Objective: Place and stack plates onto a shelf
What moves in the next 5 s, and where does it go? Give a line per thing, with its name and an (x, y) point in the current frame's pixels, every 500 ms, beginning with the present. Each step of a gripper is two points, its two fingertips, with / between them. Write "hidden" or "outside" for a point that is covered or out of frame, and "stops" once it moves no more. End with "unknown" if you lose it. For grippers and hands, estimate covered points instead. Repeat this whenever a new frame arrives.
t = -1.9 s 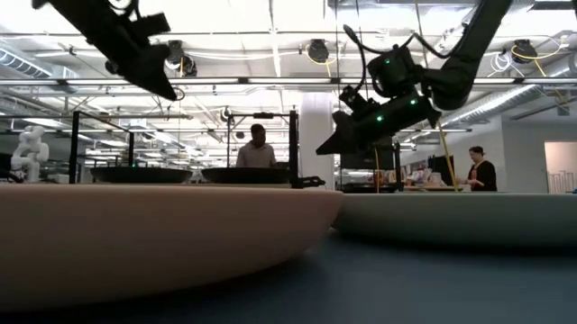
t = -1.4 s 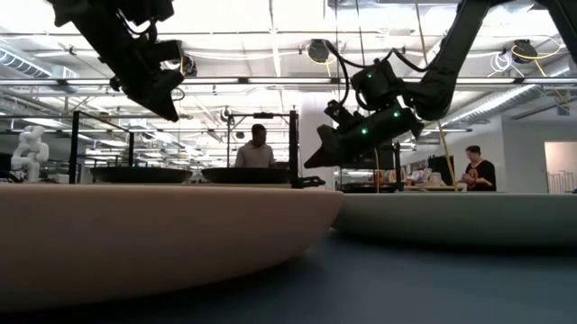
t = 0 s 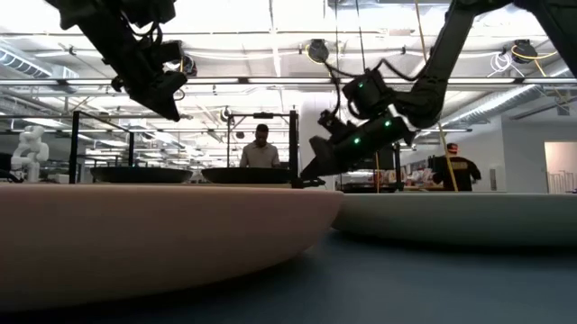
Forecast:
robot's left gripper: (174, 117)/(179, 119) (176, 115)/(182, 117) (174, 116)/(180, 118) (168, 134)/(174, 135) (177, 153)/(183, 155) (179, 159)/(179, 159) (178, 170)/(179, 170) (187, 174)/(187, 174) (193, 171)/(193, 171) (197, 167)/(197, 167) (193, 123)/(193, 123)
robot's right gripper: (303, 178)/(303, 178) (299, 182)/(299, 182) (295, 175)/(295, 175) (313, 161)/(313, 161) (338, 125)/(338, 125) (349, 95)/(349, 95) (351, 90)/(351, 90) (351, 90)/(351, 90) (351, 91)/(351, 91) (352, 94)/(352, 94) (356, 104)/(356, 104)

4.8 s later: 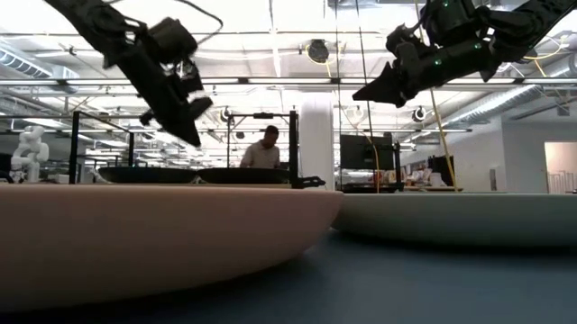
green plate: hidden hidden hidden hidden hidden hidden hidden hidden hidden (423, 184) (391, 133)
robot's left gripper: (199, 143)/(199, 143) (193, 90)/(193, 90) (189, 47)/(189, 46) (196, 32)/(196, 32) (197, 62)/(197, 62) (204, 64)/(204, 64) (206, 60)/(206, 60) (206, 61)/(206, 61) (206, 61)/(206, 61) (205, 62)/(205, 62) (209, 65)/(209, 65)
robot's right gripper: (353, 96)/(353, 96) (356, 91)/(356, 91) (378, 45)/(378, 45) (408, 73)/(408, 73) (412, 117)/(412, 117) (418, 160)/(422, 160) (424, 175)/(430, 173) (419, 192)/(424, 189) (423, 199)/(425, 196) (416, 187)/(416, 187) (386, 84)/(386, 84)

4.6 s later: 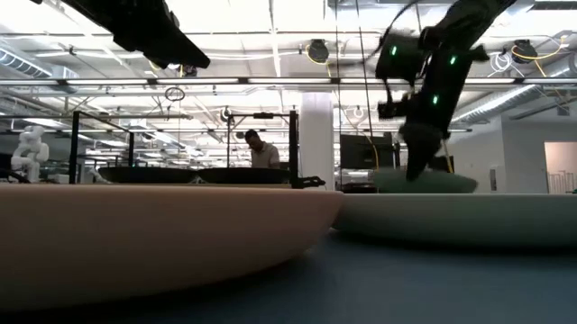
green plate: (423, 184) (384, 121) (344, 58) (315, 21) (300, 25) (286, 29) (272, 35) (262, 35) (242, 37) (218, 31) (201, 17)
robot's left gripper: (206, 63)/(206, 63) (209, 65)/(209, 65) outside outside outside outside outside outside outside outside outside
robot's right gripper: (410, 175)/(410, 175) (388, 63)/(388, 63) outside outside outside outside outside outside outside/(374, 15) (388, 35)/(374, 45) (391, 52)/(380, 60)

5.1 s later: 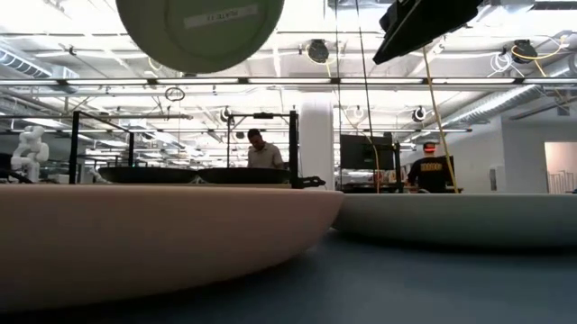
green plate: (199, 13) (198, 13) (205, 34) (194, 65) (184, 103) (167, 132) (159, 150) (154, 156) (150, 161) (148, 166) (148, 168)
robot's left gripper: outside outside (201, 24)/(201, 24) (204, 56)/(204, 57) (196, 102)/(196, 102) (183, 128)/(184, 128) (180, 146)/(181, 146) (172, 154)/(173, 155) (173, 157)/(173, 158) (171, 157)/(174, 158) (176, 149)/(180, 150)
robot's right gripper: (392, 52)/(381, 60) (392, 49)/(381, 57) (400, 56)/(389, 64) stops

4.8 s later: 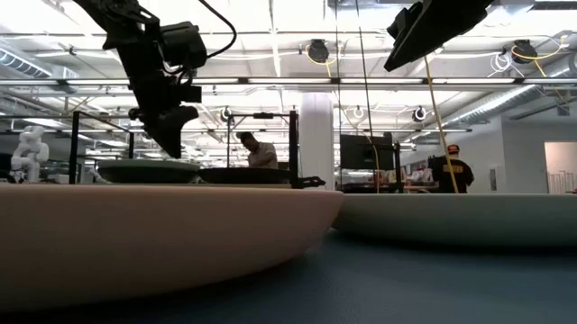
light gray plate: (469, 219) (469, 219) (469, 219) (469, 219) (469, 219) (465, 214) (442, 176) (338, 81) (248, 22) (229, 51) (236, 93)
robot's left gripper: (175, 155)/(179, 156) (185, 120)/(189, 119) (209, 65)/(210, 61) (206, 57)/(205, 51) (202, 58)/(202, 51) (197, 51)/(196, 44) (201, 46)/(201, 38) (209, 31)/(208, 23) outside outside outside
robot's right gripper: (402, 59)/(392, 68) (407, 64)/(398, 73) outside/(443, 25) outside outside outside (572, 152)/(571, 152) (391, 43)/(391, 43) outside (225, 27)/(225, 27) (234, 84)/(234, 84)

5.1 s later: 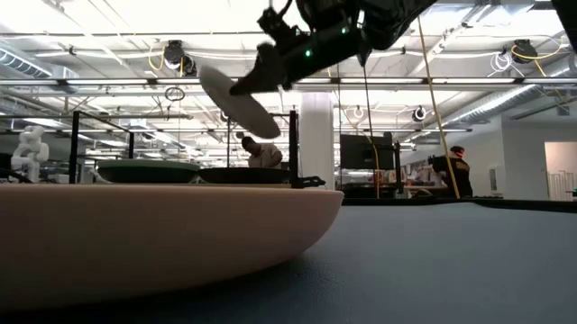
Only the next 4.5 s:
light gray plate: (239, 103) (242, 129) (244, 131) (246, 133) (247, 134) (251, 151) (249, 165) (249, 171) stops
robot's left gripper: outside outside outside outside outside outside outside outside (193, 31)/(195, 29) (215, 95)/(215, 95)
robot's right gripper: (235, 94)/(235, 94) (238, 126)/(238, 126) (241, 132)/(241, 131) (240, 131)/(241, 131) (243, 134)/(243, 134) (243, 135)/(244, 134) (242, 132)/(243, 131) (238, 125)/(239, 124) (275, 86)/(275, 87) (342, 45)/(340, 46)

